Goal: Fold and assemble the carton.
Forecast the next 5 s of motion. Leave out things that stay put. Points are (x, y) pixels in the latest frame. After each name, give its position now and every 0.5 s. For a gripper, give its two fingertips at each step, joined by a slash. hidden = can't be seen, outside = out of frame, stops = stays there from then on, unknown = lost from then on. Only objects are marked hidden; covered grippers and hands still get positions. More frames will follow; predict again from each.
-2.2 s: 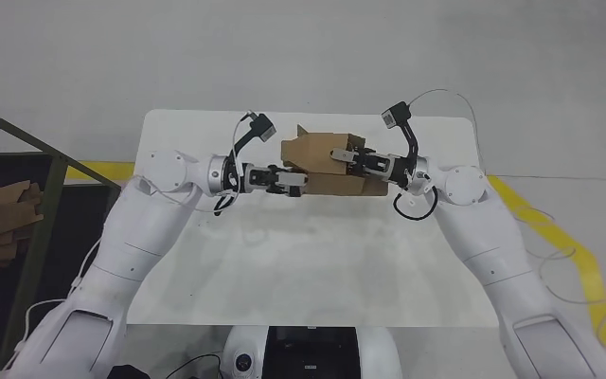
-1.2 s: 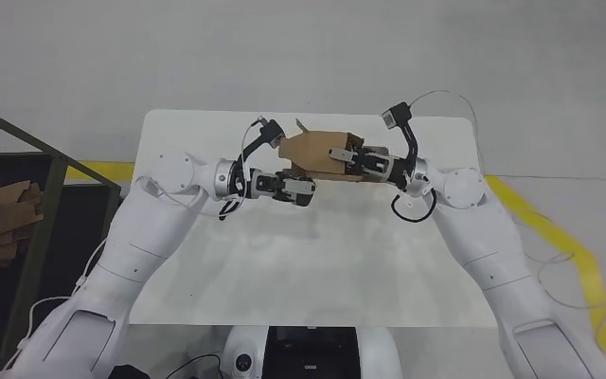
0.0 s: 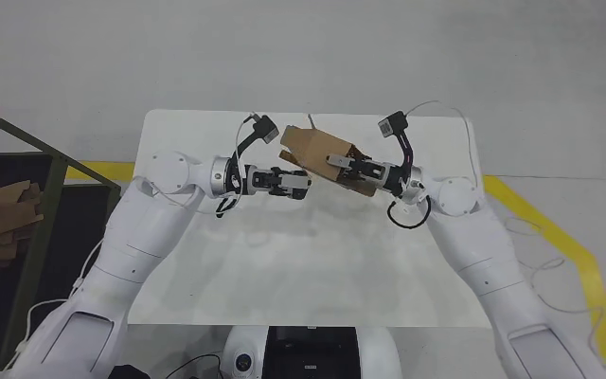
brown cardboard carton: (327, 160) (332, 172) stops
robot's left gripper: (308, 185)/(308, 183) (282, 175)/(278, 166) (272, 168)/(267, 160) (272, 164)/(265, 154) (271, 147)/(263, 158) (261, 130)/(259, 159) (260, 131)/(259, 160) (265, 146)/(277, 185) (265, 143)/(275, 197) (259, 145)/(261, 203) (264, 154)/(265, 212)
robot's right gripper: (327, 158)/(326, 158) (331, 171)/(331, 171) stops

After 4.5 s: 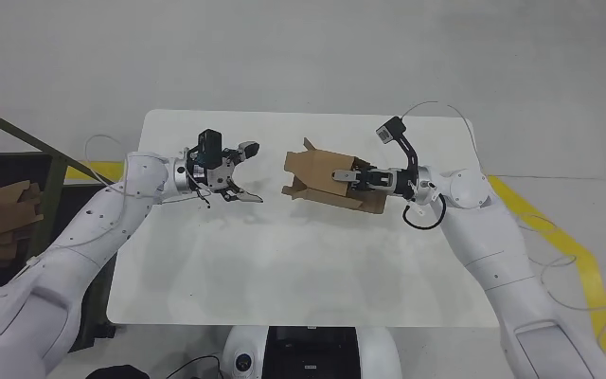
brown cardboard carton: (331, 179) (331, 176) (329, 174) (327, 176) (322, 179) (323, 177) (325, 173) (325, 171) (318, 177) (312, 182) (310, 184)
robot's left gripper: (259, 145)/(261, 203) (264, 154)/(265, 212) (282, 183)/(273, 243) (293, 185)/(281, 246) (298, 184)/(283, 247) (300, 181)/(284, 243) (296, 176)/(283, 238) (282, 150)/(280, 210) (278, 136)/(282, 193) (283, 133)/(288, 189) (285, 134)/(290, 191)
robot's right gripper: (332, 174)/(332, 174) (331, 172)/(331, 172) (329, 168)/(329, 168) (327, 170)/(327, 170) (321, 177)/(321, 177) (317, 182)/(317, 182) (326, 170)/(326, 170) (324, 170)/(324, 170) (318, 176)/(318, 176) (311, 183)/(310, 183) (309, 182)/(309, 182)

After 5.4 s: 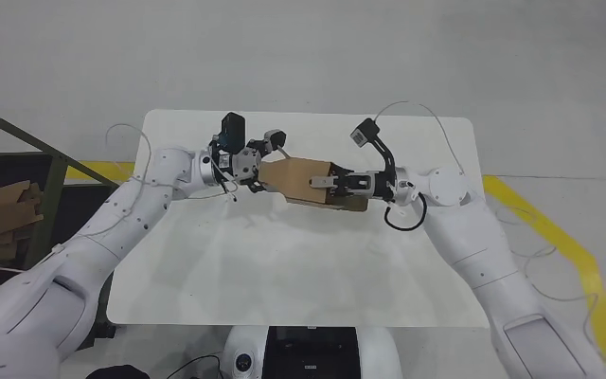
robot's left gripper: (285, 135)/(289, 193) (277, 131)/(282, 188) (254, 115)/(266, 162) (270, 115)/(282, 161) (268, 119)/(278, 169) (276, 124)/(283, 177) (282, 128)/(287, 181) (266, 119)/(275, 169) (257, 107)/(266, 163) (267, 114)/(280, 170) (266, 113)/(281, 165)
robot's right gripper: (309, 182)/(309, 182) (314, 181)/(314, 181) (307, 194)/(307, 194) (296, 199)/(296, 199) (307, 182)/(307, 182) (308, 182)/(308, 182) (306, 186)/(306, 186) (316, 176)/(316, 176) stops

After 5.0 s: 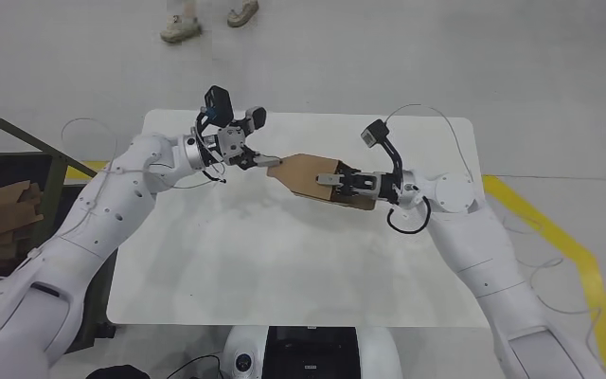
brown cardboard carton: (318, 180) (320, 181) (321, 182) (321, 184) (319, 185) (321, 192) (320, 204) (317, 215) stops
robot's left gripper: (266, 113)/(281, 165) (270, 118)/(282, 170) (273, 124)/(283, 178) (281, 130)/(291, 184) (285, 130)/(294, 184) (273, 125)/(285, 177) (264, 149)/(274, 202) (258, 172)/(263, 225) (255, 172)/(258, 226) (270, 181)/(271, 236) (285, 186)/(294, 240)
robot's right gripper: (316, 178)/(316, 178) (314, 179)/(314, 180) (315, 179)/(315, 179) (312, 181)/(312, 182) (310, 182)/(310, 182) (312, 185)/(312, 185) (304, 210)/(304, 210) (303, 212)/(303, 212) (301, 205)/(305, 214) (324, 203)/(324, 207) (357, 218)/(349, 210)

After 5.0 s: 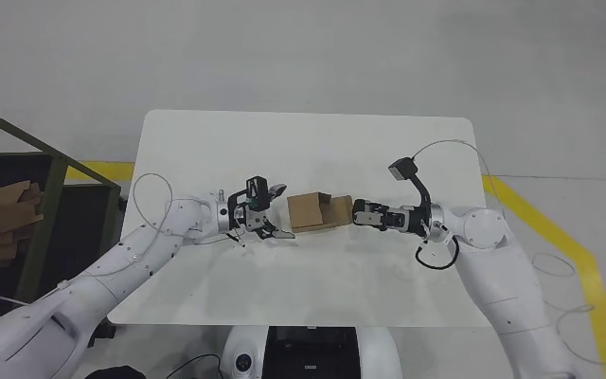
robot's left gripper: (285, 186)/(294, 240) (288, 189)/(297, 242) (286, 191)/(296, 242) (286, 183)/(295, 233) (291, 187)/(296, 237) (294, 184)/(299, 236) (294, 183)/(300, 234) (294, 185)/(300, 236) (297, 185)/(302, 236) (302, 187)/(305, 238) (304, 187)/(307, 238)
robot's right gripper: (357, 218)/(349, 210) (357, 219)/(349, 211) (357, 219)/(349, 211) (357, 219)/(349, 211) (357, 219)/(349, 211) (341, 222)/(344, 218) (335, 233)/(335, 233) (334, 240)/(335, 240) (332, 227)/(332, 227) (325, 222)/(325, 222) (312, 221)/(312, 221)

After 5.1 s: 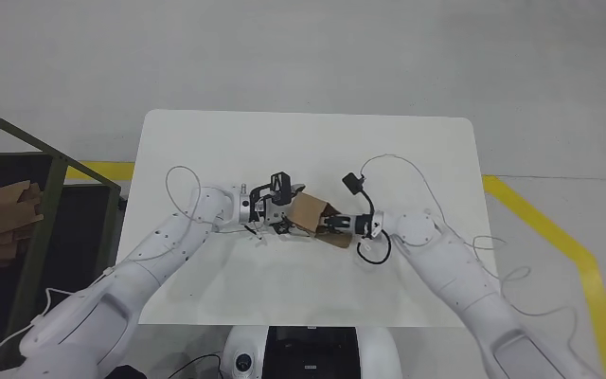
robot's right gripper: (310, 220)/(310, 220) (313, 218)/(313, 218) (336, 219)/(336, 219) (339, 211)/(339, 211) (326, 215)/(326, 215) (316, 213)/(316, 213) (305, 215)/(306, 215) (312, 212)/(312, 212) (329, 209)/(329, 209) (346, 218)/(350, 219) (344, 222)/(360, 227)

